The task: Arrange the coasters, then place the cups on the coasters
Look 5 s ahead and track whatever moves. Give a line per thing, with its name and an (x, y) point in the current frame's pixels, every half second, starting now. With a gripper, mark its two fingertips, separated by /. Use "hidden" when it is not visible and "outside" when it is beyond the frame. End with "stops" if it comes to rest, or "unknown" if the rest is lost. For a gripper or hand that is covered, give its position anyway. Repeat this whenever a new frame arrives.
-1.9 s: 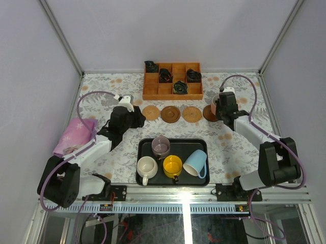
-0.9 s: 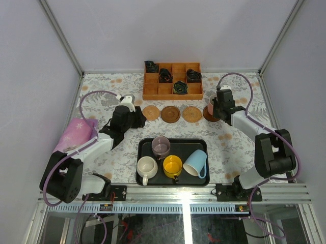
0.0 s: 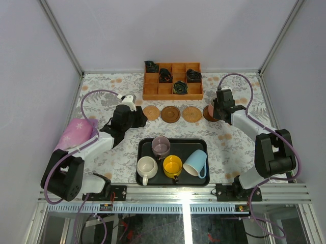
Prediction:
robot's right gripper: (216, 115)/(218, 115) (217, 115)/(219, 115) (217, 116)/(219, 116) (216, 112)/(218, 112) (215, 112)/(217, 112) (215, 114)/(217, 114) (215, 114)/(217, 114) (215, 114)/(218, 115) (211, 115)/(223, 116) (198, 130)/(212, 128) (189, 153)/(205, 146)

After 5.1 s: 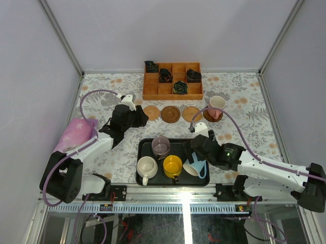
light blue mug: (196, 163) (196, 163) hidden hidden (196, 162) (195, 161) (193, 159) (196, 151) (198, 151) (194, 151) (193, 152)
robot's right gripper: (189, 154)/(205, 146) (185, 166)/(201, 156) (186, 169)/(202, 159) (190, 175)/(206, 165) (191, 169)/(201, 163) (197, 164)/(202, 163) (200, 161)/(201, 160) (207, 148)/(209, 148) (207, 146)/(208, 145) (200, 146)/(201, 146) (199, 148)/(200, 147)

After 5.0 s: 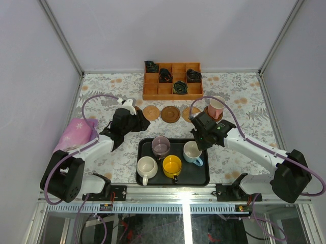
light blue mug: (193, 152) (192, 152) (192, 152) (192, 152) (192, 152) (192, 151) (193, 145) (189, 121) (193, 111) (193, 108) (193, 108)
robot's right gripper: (199, 148)/(200, 147) (194, 146)/(204, 143) (196, 151)/(212, 146) (191, 166)/(206, 159) (191, 165)/(204, 159) (195, 162)/(198, 160) (197, 159)/(199, 158) (192, 131)/(194, 130) (196, 121)/(198, 120) (194, 118)/(196, 117) (193, 116)/(195, 116)

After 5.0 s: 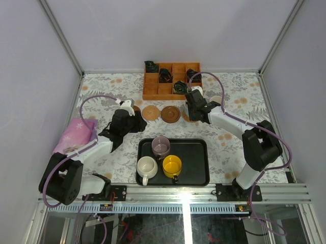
robot's right gripper: (193, 117)/(195, 116) (193, 117)/(195, 117) (193, 116)/(195, 116) (193, 117)/(195, 117) (193, 118)/(195, 117) (189, 117)/(198, 118) (186, 119)/(203, 118) (178, 154)/(194, 146) (175, 169)/(189, 158) (170, 180)/(184, 168) (174, 176)/(184, 169)

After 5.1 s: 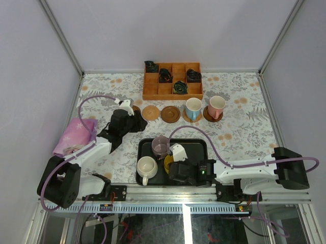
yellow mug: (173, 165) (174, 164) (177, 154) (179, 121) hidden hidden hidden hidden hidden hidden hidden
robot's left gripper: (139, 122)/(147, 122) (140, 123)/(147, 123) (140, 124)/(147, 123) (137, 123)/(145, 122) (135, 124)/(143, 123) (136, 126)/(143, 125) (137, 128)/(144, 127) (138, 128)/(145, 127) (138, 128)/(145, 128) (138, 127)/(146, 126) (139, 131)/(146, 131)
robot's right gripper: (175, 175)/(183, 169) (179, 173)/(181, 172) (182, 166)/(184, 165) (178, 131)/(181, 130) (170, 110)/(173, 109) (171, 113)/(173, 113) (170, 115)/(172, 115) (169, 115)/(172, 115) (168, 119)/(177, 119) (163, 119)/(176, 118) (165, 126)/(179, 123)

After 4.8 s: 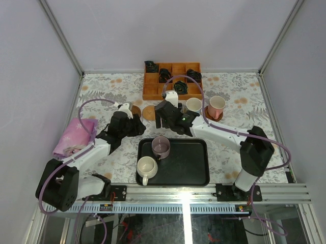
mauve mug: (160, 147) (160, 147) (160, 147) (165, 152) (166, 153) (166, 153) (165, 150) (165, 147) (161, 143) (153, 123) (144, 109)
robot's left gripper: (138, 128)/(145, 127) (142, 135)/(149, 135) (150, 145)/(159, 147) (155, 151)/(166, 155) (153, 148)/(165, 151) (153, 153)/(169, 159) (155, 155)/(169, 161) (159, 157)/(161, 158) (157, 154)/(158, 155) (151, 136)/(153, 137) (140, 121)/(142, 121)
robot's right gripper: (159, 121)/(174, 119) (170, 130)/(184, 127) (177, 133)/(191, 131) (180, 133)/(194, 131) (181, 134)/(195, 132) (182, 135)/(196, 133) (182, 134)/(197, 133) (181, 136)/(196, 135) (181, 136)/(196, 135) (181, 135)/(196, 134) (184, 131)/(200, 128)

